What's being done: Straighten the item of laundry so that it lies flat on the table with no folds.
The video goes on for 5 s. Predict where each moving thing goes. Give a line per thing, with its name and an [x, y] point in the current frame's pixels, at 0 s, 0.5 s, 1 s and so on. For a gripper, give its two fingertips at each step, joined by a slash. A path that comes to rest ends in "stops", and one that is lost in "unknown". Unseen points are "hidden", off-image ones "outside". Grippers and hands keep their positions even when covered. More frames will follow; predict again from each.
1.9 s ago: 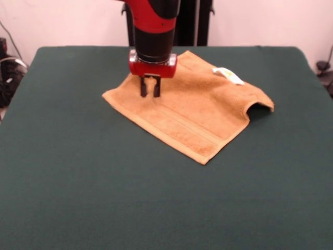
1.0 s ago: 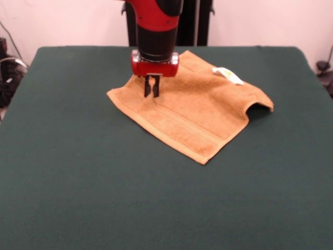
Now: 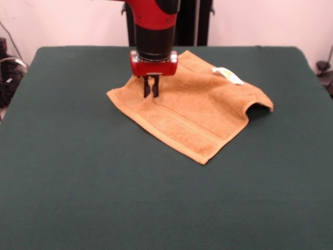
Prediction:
orange towel: [190, 104] [190, 104] [190, 104] [190, 104] [189, 104] [188, 104] [181, 104] [169, 103] [162, 103] [146, 103] [124, 105]
gripper: [151, 96]/[151, 96] [151, 96]/[151, 96] [151, 96]/[151, 96] [151, 96]/[151, 96] [151, 96]/[151, 96] [150, 95]/[150, 95] [142, 95]/[142, 95] [131, 95]/[131, 95] [125, 95]/[125, 95] [105, 97]/[105, 97] [84, 99]/[84, 99]

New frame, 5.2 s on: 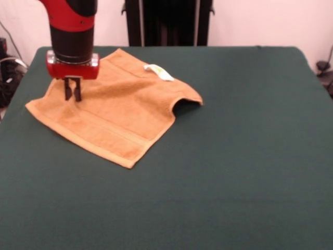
orange towel: [115, 105] [101, 107] [96, 108] [93, 109] stops
gripper: [73, 99]/[73, 99] [59, 100]/[59, 100] [57, 101]/[44, 99] [52, 98]/[32, 96] [42, 93]/[22, 90] [45, 92]/[26, 90] [53, 95]/[35, 93] [57, 93]/[38, 92] [58, 94]/[39, 92] [69, 92]/[50, 91] [81, 91]/[62, 91]

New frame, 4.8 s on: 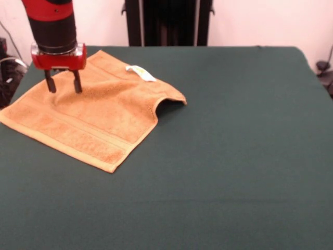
gripper: [76, 90]/[58, 90] [86, 93]/[67, 93] [89, 95]/[71, 95] [95, 104]/[76, 105] [95, 104]/[76, 105] [95, 102]/[77, 103] [97, 97]/[78, 97] [101, 94]/[82, 95] [106, 94]/[88, 95] [109, 97]/[91, 98] [109, 97]/[91, 98]

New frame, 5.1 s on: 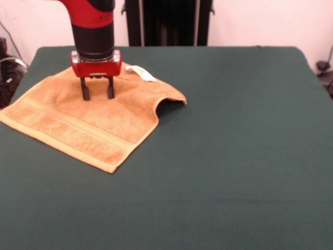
gripper: [109, 97]/[91, 98] [108, 97]/[91, 97] [109, 94]/[92, 94] [113, 93]/[95, 93] [116, 94]/[99, 94] [129, 94]/[111, 95] [141, 96]/[123, 97] [147, 96]/[129, 97] [152, 95]/[134, 96] [166, 95]/[149, 97] [170, 98]/[152, 100]

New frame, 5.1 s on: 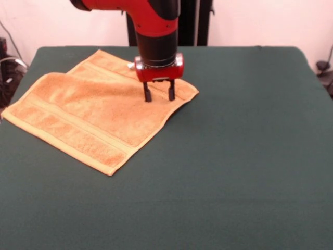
orange towel: [97, 108] [97, 108] [97, 108] [100, 108] [106, 108] stops
gripper: [169, 98]/[152, 100] [169, 99]/[152, 100] [170, 99]/[153, 100] [174, 99]/[157, 99] [180, 99]/[163, 99] [173, 88]/[156, 88] [196, 86]/[177, 86] [207, 87]/[189, 87] [176, 86]/[158, 86] [145, 81]/[127, 79] [144, 74]/[126, 73]

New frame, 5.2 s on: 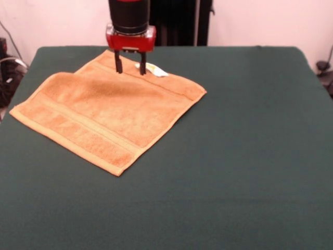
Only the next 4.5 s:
gripper: [141, 72]/[124, 71] [133, 70]/[116, 69] [130, 70]/[114, 69] [133, 73]/[117, 72] stops

